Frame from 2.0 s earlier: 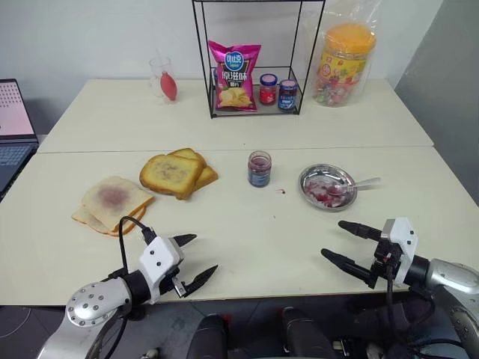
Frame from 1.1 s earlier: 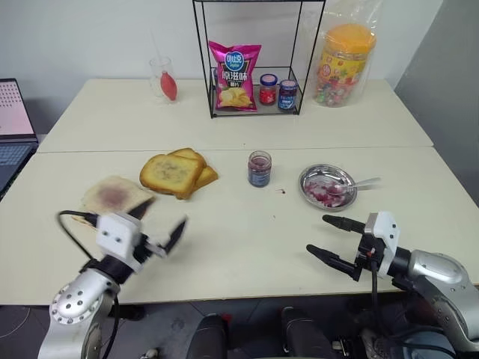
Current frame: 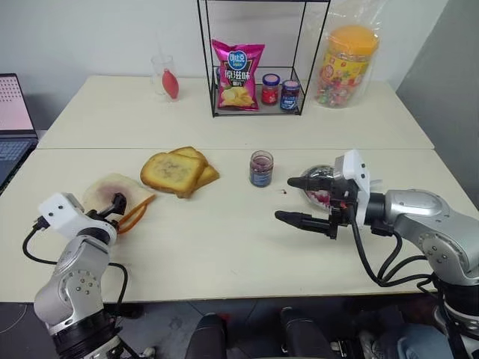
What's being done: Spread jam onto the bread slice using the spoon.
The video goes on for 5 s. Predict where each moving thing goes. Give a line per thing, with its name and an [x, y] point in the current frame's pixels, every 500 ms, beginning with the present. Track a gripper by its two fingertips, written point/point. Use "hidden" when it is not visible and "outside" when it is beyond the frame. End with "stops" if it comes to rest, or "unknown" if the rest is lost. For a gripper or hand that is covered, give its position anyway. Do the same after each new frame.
white bread slice: [118, 200] [120, 199] [124, 197] [114, 194] [208, 165] [244, 224] [252, 233] [252, 233] [250, 233] stops
left gripper: [111, 212]/[120, 194] [113, 208]/[118, 191] [110, 203]/[109, 198] [97, 194]/[96, 189] [186, 164]/[189, 159] [228, 222]/[230, 218] [235, 227]/[241, 225] [212, 212]/[228, 218] [218, 188]/[235, 211] [276, 187]/[285, 228] [289, 196]/[297, 239]
right gripper: [287, 181]/[275, 214] [289, 183]/[276, 217] [288, 187]/[276, 220] [288, 185]/[276, 219] [303, 180]/[291, 215] [313, 199]/[302, 233] [317, 208]/[307, 243] [325, 195]/[311, 227] [373, 172]/[348, 184] [406, 174]/[386, 164] [373, 177]/[371, 169]

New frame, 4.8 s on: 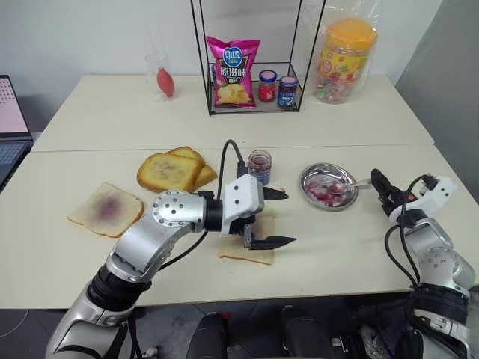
metal spoon: [353, 186] [353, 186] [354, 183] [339, 160] [299, 131] [269, 141] [265, 153] [265, 155] [268, 151] [270, 147] [273, 143]
left gripper: [289, 197]/[296, 239] [290, 196]/[299, 239] [281, 189]/[292, 229] [253, 179]/[270, 212] [212, 172]/[238, 193] [201, 176]/[230, 195] [206, 177]/[234, 198] [209, 178]/[236, 199] [211, 177]/[237, 198] [213, 176]/[239, 197] [213, 174]/[240, 195]
right gripper: [377, 178]/[374, 169] [366, 177]/[365, 168] [369, 172]/[367, 164] [353, 142]/[350, 135] [304, 107]/[301, 100] [266, 120]/[262, 115] [263, 136]/[259, 130] [267, 140]/[263, 134] [274, 136]/[271, 129] [282, 132]/[278, 123] [288, 127]/[285, 118]

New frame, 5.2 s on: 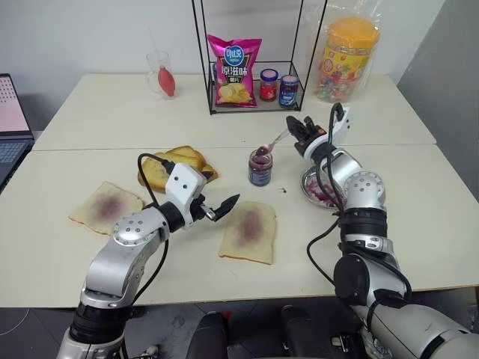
metal spoon: [275, 141] [273, 129] [246, 199] [247, 198] [248, 205] [249, 211] [254, 209] [251, 218] [260, 215] [277, 190] [337, 171]
left gripper: [213, 173]/[240, 194] [210, 182]/[232, 210] [194, 223]/[213, 255] [201, 223]/[218, 255] [206, 224]/[222, 257] [207, 225]/[223, 258] [208, 225]/[225, 259] [210, 226]/[226, 260] [212, 223]/[228, 257] [223, 204]/[236, 242] [277, 182]/[291, 222]
right gripper: [290, 125]/[288, 116] [293, 105]/[290, 96] [247, 172]/[244, 165] [246, 174]/[242, 168] [249, 181]/[245, 176] [255, 188]/[251, 181] [262, 187]/[259, 180] [257, 195]/[253, 189] [265, 192]/[262, 186] [287, 166]/[284, 159] [356, 155]/[354, 146]

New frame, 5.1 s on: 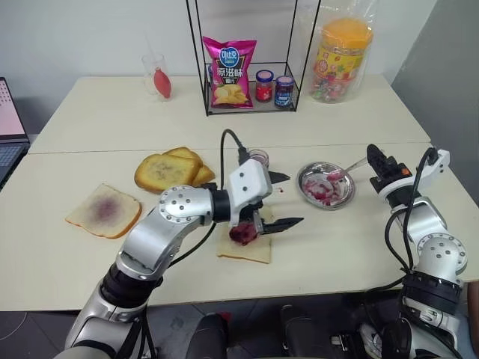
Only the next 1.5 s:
metal spoon: [351, 168] [353, 182] stops
left gripper: [290, 178]/[305, 218] [302, 182]/[315, 220] [301, 180]/[316, 219] [281, 167]/[296, 202]
right gripper: [372, 153]/[370, 144] [371, 171]/[370, 162] [375, 169]/[368, 159] [413, 147]/[382, 138]

